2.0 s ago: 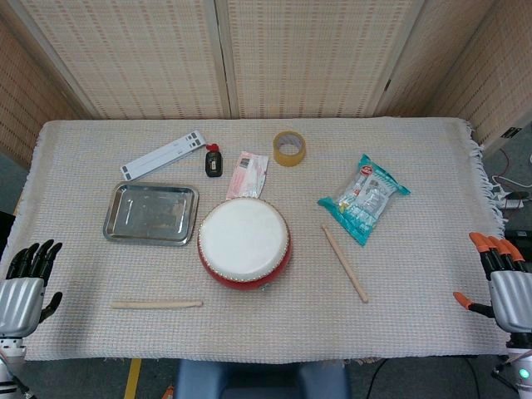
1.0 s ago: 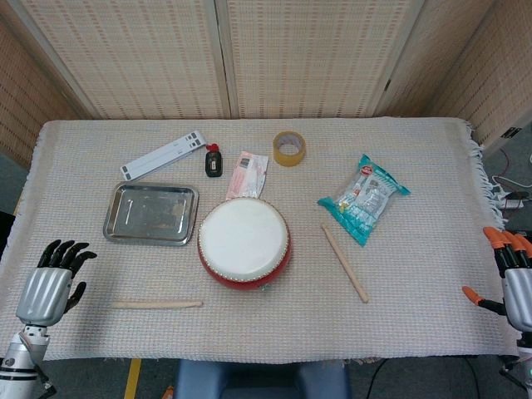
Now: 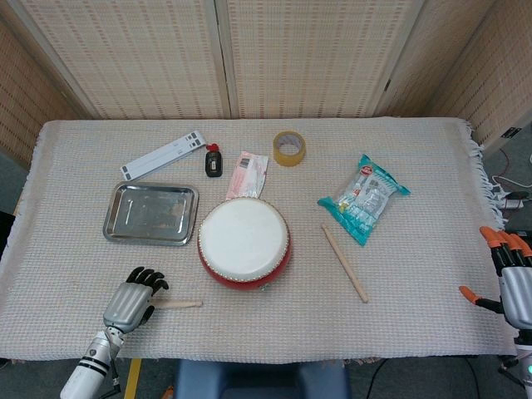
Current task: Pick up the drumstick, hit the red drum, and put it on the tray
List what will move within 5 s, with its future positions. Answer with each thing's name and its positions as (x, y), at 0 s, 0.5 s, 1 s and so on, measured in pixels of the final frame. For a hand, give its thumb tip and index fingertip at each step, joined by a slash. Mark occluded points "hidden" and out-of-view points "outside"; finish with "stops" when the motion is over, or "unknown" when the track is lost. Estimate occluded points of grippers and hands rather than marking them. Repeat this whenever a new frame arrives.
wooden drumstick: (157, 305) (157, 305) (158, 304) (158, 303) (159, 303) (162, 301) (159, 293) (140, 275) (140, 268) (132, 266) (127, 263)
left robot hand: (153, 307)/(167, 288) (162, 311)/(172, 297) (168, 313)/(176, 301) (168, 309)/(176, 299) (169, 308)/(176, 299) (169, 310)/(176, 303) (165, 301)/(170, 292) (149, 279)/(156, 257) (140, 273)/(152, 254) (137, 269)/(150, 252) (143, 262)/(157, 257)
right robot hand: (461, 288)/(482, 229) (461, 288)/(482, 229) (461, 288)/(482, 229) (461, 288)/(482, 229) (460, 288)/(480, 229) (459, 288)/(479, 229) (457, 289)/(477, 229) (455, 291)/(476, 231) (458, 290)/(478, 230) (466, 286)/(495, 227) (467, 285)/(498, 226)

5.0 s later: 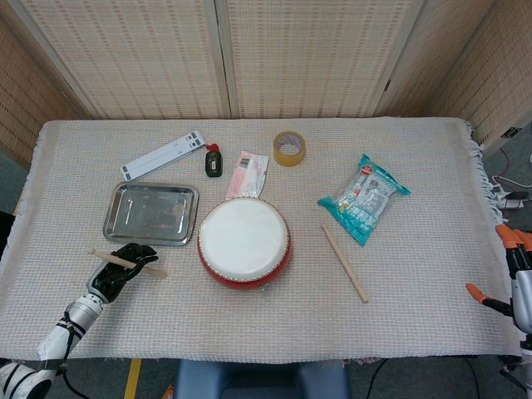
wooden drumstick: (127, 263) (162, 261) (159, 254) (145, 253) (143, 264) (147, 271) (154, 275) (159, 280) (161, 285) (161, 291) (167, 280)
left robot hand: (143, 262)/(157, 257) (166, 263)/(180, 260) (163, 259)/(177, 260) (154, 259)/(168, 262) (159, 265)/(170, 272) (169, 274)/(177, 283) (179, 283)/(184, 293) (182, 286)/(187, 298) (184, 291)/(187, 305) (185, 294)/(192, 311) (185, 293)/(195, 310)

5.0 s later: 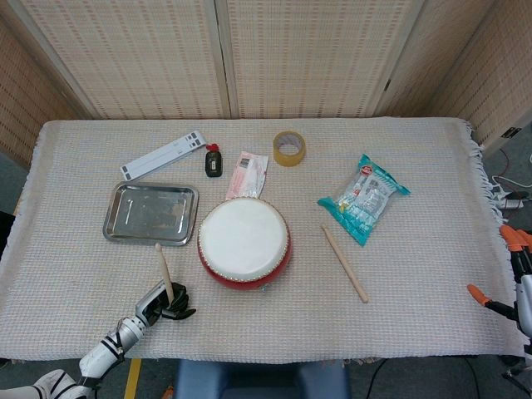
wooden drumstick: (167, 280) (168, 280) (164, 279) (150, 244) (168, 225) (186, 223) (190, 223) (195, 232) (195, 234) (192, 227) (186, 221)
left robot hand: (185, 293)/(195, 310) (182, 290)/(190, 298) (177, 287)/(185, 293) (157, 243)/(163, 252) (168, 221)/(168, 232) (183, 218)/(179, 230) (186, 218)/(183, 231) (192, 227)/(187, 240) (194, 228)/(188, 241) (188, 220)/(183, 235) (183, 215)/(178, 230)
right robot hand: (469, 286)/(502, 226) (469, 287)/(503, 227) (469, 287)/(503, 226) (465, 280)/(496, 218) (465, 277)/(496, 215) (468, 277)/(499, 216) (469, 278)/(500, 216) stops

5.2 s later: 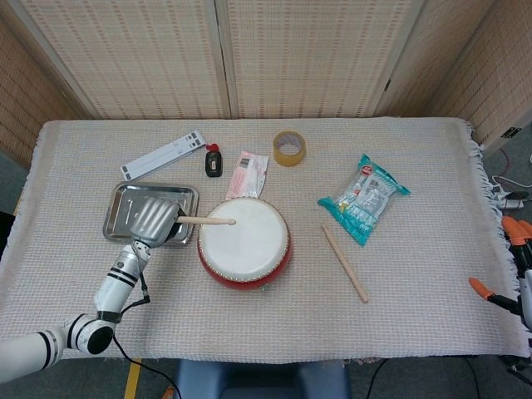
wooden drumstick: (185, 219) (182, 226) (184, 222) (180, 221) (149, 195) (155, 195) (155, 195) (156, 198) (160, 202) stops
left robot hand: (181, 214)/(176, 228) (181, 220)/(175, 232) (181, 216)/(176, 230) (177, 214)/(173, 226) (143, 190)/(140, 202) (148, 190)/(145, 202) (151, 189)/(148, 199) (146, 203)/(154, 173) (139, 214)/(152, 170) (128, 204)/(132, 162) (91, 242)/(89, 201)
right robot hand: (471, 279)/(504, 218) (469, 279)/(502, 218) (470, 280)/(503, 219) (470, 280)/(504, 219) (469, 279)/(501, 219) (469, 279)/(502, 219) (468, 278)/(500, 218) (472, 281)/(506, 219) (473, 281)/(507, 220) (472, 282)/(502, 220) (468, 290)/(495, 229)

